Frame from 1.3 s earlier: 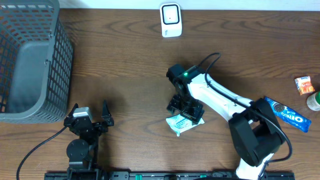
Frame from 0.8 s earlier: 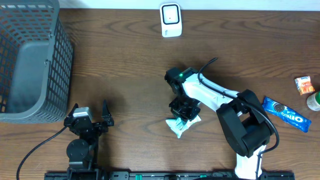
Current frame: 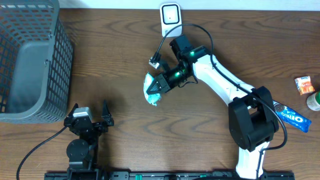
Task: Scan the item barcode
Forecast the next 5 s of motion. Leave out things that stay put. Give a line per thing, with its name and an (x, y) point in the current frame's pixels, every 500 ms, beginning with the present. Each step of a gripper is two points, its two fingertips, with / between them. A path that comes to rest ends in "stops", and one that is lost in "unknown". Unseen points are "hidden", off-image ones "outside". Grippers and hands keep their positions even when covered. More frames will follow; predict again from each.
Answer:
light teal snack packet: (151, 89) (141, 85) (152, 78) (176, 64) (193, 27) (187, 10) (186, 7) (186, 6) (265, 57) (276, 79) (277, 80)
robot's right gripper: (148, 92)/(149, 91) (140, 86)/(139, 86) (142, 88)/(142, 87) (180, 61)/(181, 60) (190, 26)/(191, 25) (183, 7)/(183, 6) (175, 12)/(175, 11) (181, 5)/(181, 4) (266, 49)/(267, 48) (261, 82)/(286, 82) (279, 37)/(316, 41)

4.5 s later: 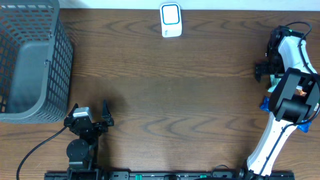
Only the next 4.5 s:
robot's right gripper: (261, 81)/(285, 82) (281, 37)/outside (308, 49)/outside (266, 80)/(308, 78) (238, 95)/(270, 93) (231, 103)/(258, 102) stops

